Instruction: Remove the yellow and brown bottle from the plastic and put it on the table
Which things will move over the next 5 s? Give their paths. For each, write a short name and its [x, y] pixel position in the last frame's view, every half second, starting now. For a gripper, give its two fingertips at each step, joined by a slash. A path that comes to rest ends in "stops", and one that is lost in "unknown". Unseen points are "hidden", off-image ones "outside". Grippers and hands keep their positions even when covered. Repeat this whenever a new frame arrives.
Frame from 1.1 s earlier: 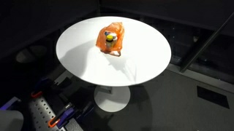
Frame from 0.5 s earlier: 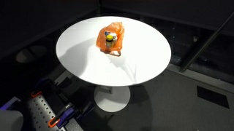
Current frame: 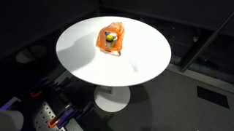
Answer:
brown bottle with yellow cap: [110, 42] [110, 42] [110, 42] [110, 42] [110, 42] [110, 42] [110, 42] [110, 42] [110, 42] [110, 40] [117, 34]
black robot gripper: outside [100, 2]/[113, 6] [104, 17]/[115, 25] [106, 30]/[115, 37] [107, 35]/[115, 41] [107, 34]/[115, 40] [106, 34]/[114, 39] [107, 35]/[114, 40] [107, 36]/[114, 41] [110, 34]/[112, 38] [116, 26]/[119, 31]

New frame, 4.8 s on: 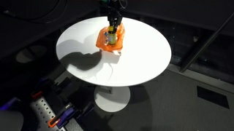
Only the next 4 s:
brown bottle with yellow cap: [112, 36] [123, 32] [130, 37] [131, 46] [131, 51] [132, 55] stops
black robot gripper: [111, 28]/[114, 33] [123, 23]/[127, 28] [131, 28]/[134, 34] [132, 37]/[134, 42] [132, 43]/[134, 49] [132, 40]/[135, 46] [127, 28]/[134, 34] [118, 15]/[128, 21] [110, 4]/[123, 9]

